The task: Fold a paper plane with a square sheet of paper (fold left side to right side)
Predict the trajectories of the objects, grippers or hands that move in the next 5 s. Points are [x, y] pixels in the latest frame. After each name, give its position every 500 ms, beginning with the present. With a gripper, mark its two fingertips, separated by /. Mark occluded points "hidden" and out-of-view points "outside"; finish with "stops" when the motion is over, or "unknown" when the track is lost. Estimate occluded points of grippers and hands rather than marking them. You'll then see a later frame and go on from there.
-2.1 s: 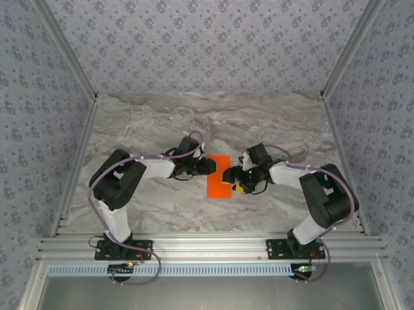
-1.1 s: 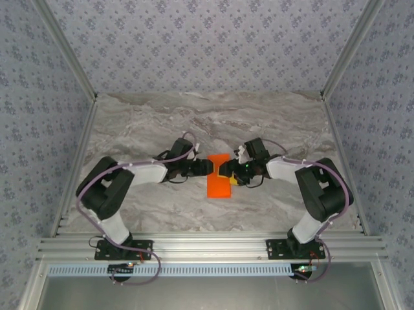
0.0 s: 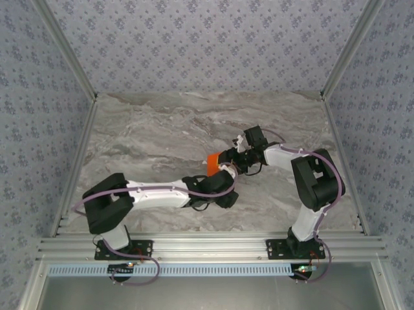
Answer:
robot's left gripper: [219, 186]/[232, 195] [220, 186]/[233, 197] [221, 188]/[226, 192] [223, 188]/[225, 190] [224, 190]/[224, 190] [219, 185]/[219, 185] [213, 181]/[213, 181] [210, 179]/[210, 179] stops
robot's right gripper: [216, 165]/[223, 170] [216, 165]/[223, 170] [216, 165]/[223, 170] [216, 165]/[223, 170] [218, 157]/[227, 163] [231, 165]/[237, 168] [228, 184]/[230, 185] [227, 190]/[230, 191] stops

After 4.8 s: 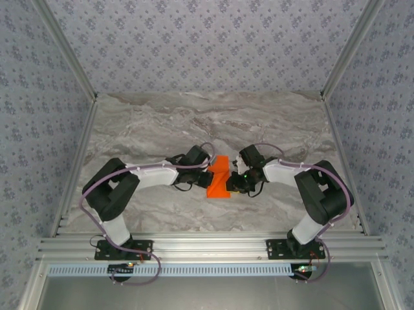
robot's right gripper: [227, 191]/[229, 191] [227, 191]/[229, 191] [227, 191]/[229, 191] [227, 191]/[229, 191] [227, 191]/[229, 191] [227, 191]/[229, 191] [227, 190]/[229, 191] [220, 177]/[222, 178] [216, 176]/[218, 177] [220, 180]/[222, 180] [220, 180]/[222, 181]

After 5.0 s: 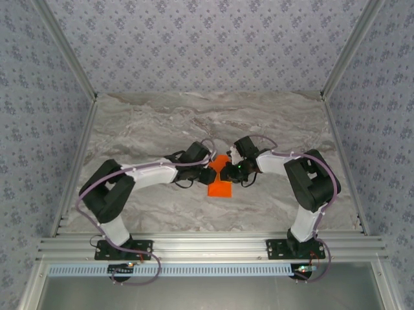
robot's left gripper: [209, 175]/[213, 177] [212, 185]/[215, 186] [217, 189]/[221, 190] [214, 194]/[217, 194] [212, 194]/[214, 194] [210, 194]/[210, 194] [211, 194]/[211, 194] [210, 194]/[210, 194] [211, 194]/[211, 194] [212, 193]/[212, 193] [221, 186]/[221, 186]
robot's right gripper: [220, 180]/[222, 181] [220, 180]/[222, 181] [220, 180]/[222, 181] [220, 180]/[222, 181] [221, 181]/[223, 181] [221, 179]/[222, 179] [214, 185]/[215, 185] [216, 185]/[217, 185] [224, 180]/[225, 180] stops

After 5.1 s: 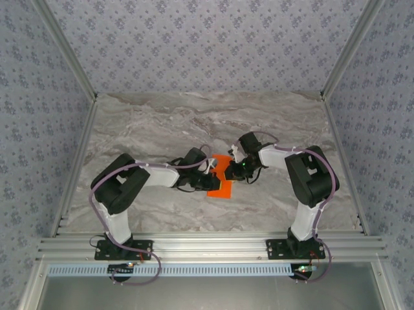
robot's left gripper: [220, 188]/[220, 188] [218, 188]/[218, 188] [210, 195]/[210, 195] [202, 196]/[202, 196] [215, 190]/[215, 190] [214, 191]/[214, 191] [214, 191]/[214, 191] [214, 190]/[214, 190] [215, 189]/[215, 189] [214, 189]/[215, 189] [204, 176]/[210, 176]
robot's right gripper: [226, 179]/[226, 179] [226, 179]/[227, 180] [226, 179]/[227, 180] [226, 179]/[227, 179] [226, 179]/[226, 179] [224, 181]/[224, 181] [219, 188]/[219, 188] [221, 185]/[221, 185] [229, 177]/[230, 177] [238, 172]/[239, 173] [242, 165]/[247, 167]

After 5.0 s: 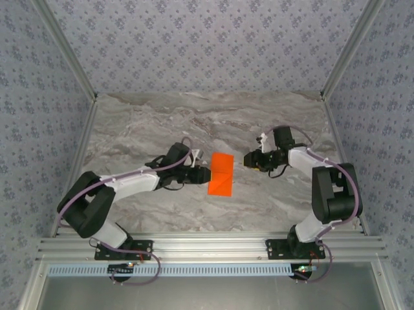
orange paper sheet: [221, 174] [221, 174] [221, 174] [221, 173] [221, 168] [222, 149] [217, 136] [209, 131] [207, 138] [200, 158] [203, 174]
robot's left gripper: [205, 177]/[211, 177] [207, 177]/[215, 176] [212, 173]/[213, 173] [211, 172]/[211, 172] [197, 169]/[206, 168] [189, 152]/[199, 149] [198, 148]/[205, 148] [202, 147]/[205, 148] [204, 151]/[204, 151] [192, 172]/[192, 172] [201, 183]/[201, 183]
robot's right gripper: [242, 164]/[247, 166] [238, 175]/[245, 178] [231, 177]/[239, 180] [222, 173]/[229, 177] [221, 170]/[221, 170] [226, 140]/[226, 140] [213, 135]/[213, 135] [214, 136]/[214, 136] [231, 136]/[240, 136] [279, 151]/[305, 156] [282, 155]/[308, 161]

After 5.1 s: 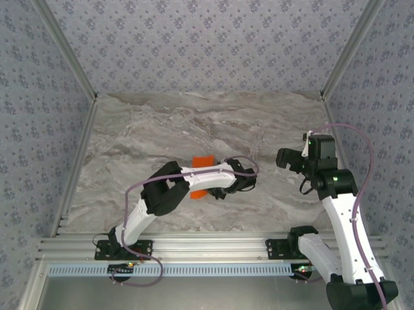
robot's left gripper: [203, 185]/[205, 186] [212, 179]/[226, 186] [178, 177]/[192, 175] [184, 179]/[195, 174] [188, 177]/[199, 172] [193, 179]/[203, 175] [197, 180]/[204, 177] [197, 177]/[204, 174] [200, 177]/[200, 177] stops
robot's right gripper: [282, 155]/[308, 161] [269, 160]/[292, 165] [224, 167]/[234, 168] [207, 156]/[212, 157] [210, 162]/[214, 162] [210, 162]/[214, 162] [210, 162]/[214, 162] [210, 162]/[214, 162] [209, 161]/[215, 161] [218, 172]/[230, 166] [208, 208]/[219, 191]

